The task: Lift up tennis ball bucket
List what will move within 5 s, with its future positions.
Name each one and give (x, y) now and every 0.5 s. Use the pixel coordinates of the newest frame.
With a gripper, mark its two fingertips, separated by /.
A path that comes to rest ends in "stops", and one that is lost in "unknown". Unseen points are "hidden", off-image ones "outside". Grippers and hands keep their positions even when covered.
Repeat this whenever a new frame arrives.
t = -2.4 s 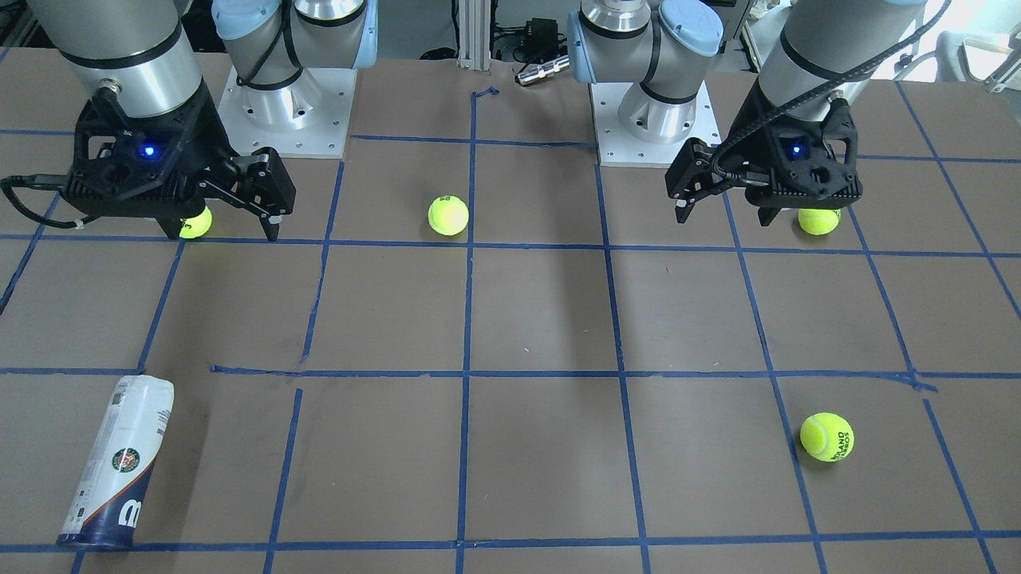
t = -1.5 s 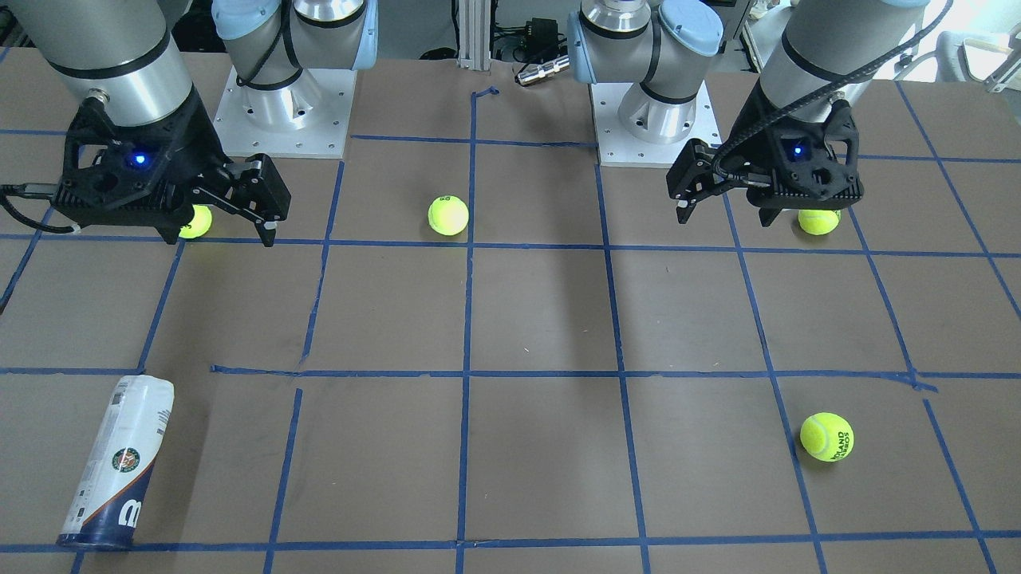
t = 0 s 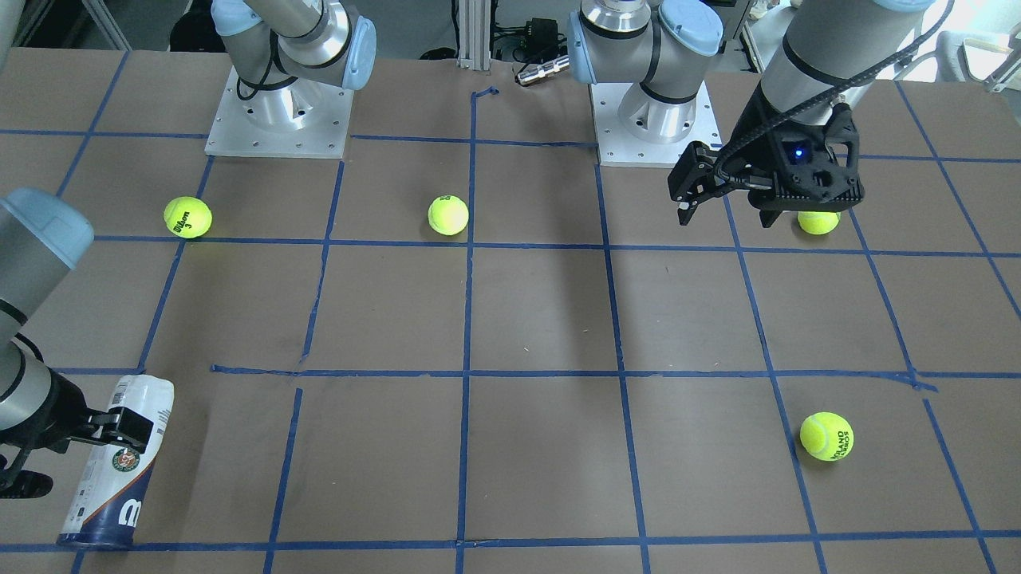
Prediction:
white and blue tennis ball can: (118, 462) (118, 462) (117, 463) (113, 464) (150, 457) (207, 447) (270, 435) (365, 409) (460, 384) (503, 371) (519, 366)
robot's left gripper: (760, 222)/(685, 221) (762, 222)/(687, 221) (762, 224)/(687, 223) (766, 225)/(691, 224) (769, 226)/(693, 225) (769, 226)/(694, 226) (781, 227)/(706, 228) (852, 240)/(780, 245) (878, 258)/(810, 266) (878, 272)/(812, 280) (874, 274)/(808, 282)
robot's right gripper: (141, 444)/(69, 443) (158, 461)/(89, 464) (160, 466)/(93, 472) (159, 466)/(95, 473) (152, 468)/(99, 475) (224, 452)/(169, 467) (349, 404)/(302, 436) (432, 374)/(407, 417) (499, 362)/(497, 406) (528, 343)/(535, 383) (530, 342)/(540, 384)

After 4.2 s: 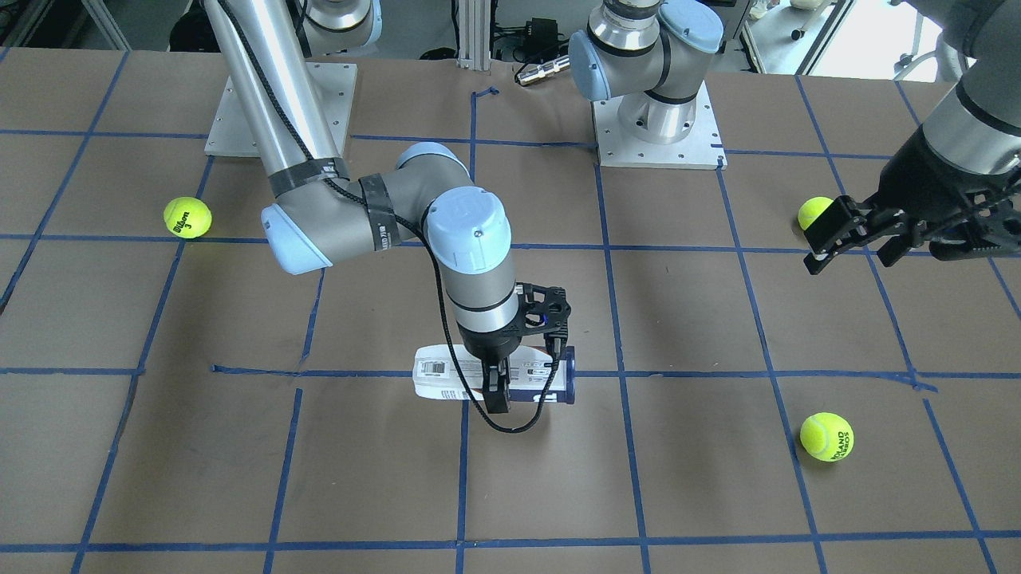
white and blue tennis ball can: (493, 375) (509, 370) (525, 364) (538, 360) stops
robot's left gripper: (880, 265)/(813, 274) (877, 273)/(811, 281) (873, 274)/(807, 282) (868, 276)/(804, 284) (834, 283)/(773, 288) (754, 299)/(705, 296) (689, 318)/(651, 312) (646, 329)/(616, 318) (621, 333)/(597, 322) (607, 340)/(583, 327) (593, 345)/(571, 332)
robot's right gripper: (512, 355)/(513, 397) (530, 342)/(539, 381) (530, 339)/(539, 385) (525, 324)/(528, 374) (478, 315)/(455, 369) (379, 297)/(322, 346) (282, 275)/(200, 306) (236, 267)/(149, 288) (231, 251)/(145, 257) (254, 183)/(169, 186) (284, 166)/(200, 170)

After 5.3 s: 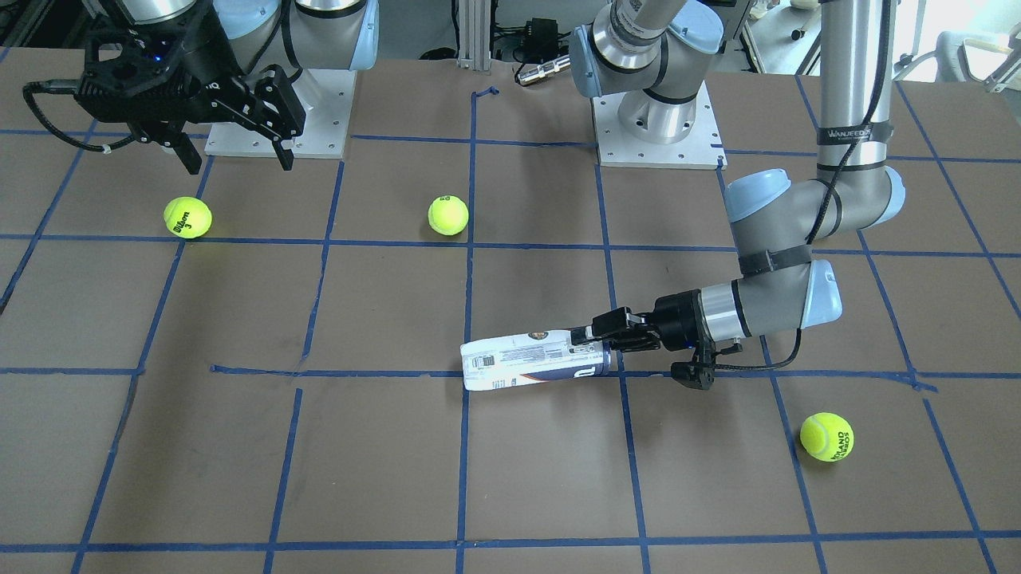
white and blue tennis ball can: (538, 357) (560, 388) (581, 419) (594, 436) (606, 451) stops
robot's left gripper: (585, 346)/(571, 338) (590, 366)/(588, 366) (604, 403)/(604, 403) (614, 419)/(614, 419) (581, 427)/(581, 427) (570, 420)/(565, 419) (607, 403)/(531, 397) (639, 363)/(554, 357) (747, 318)/(660, 315) (756, 263)/(677, 261) (743, 234)/(667, 230)

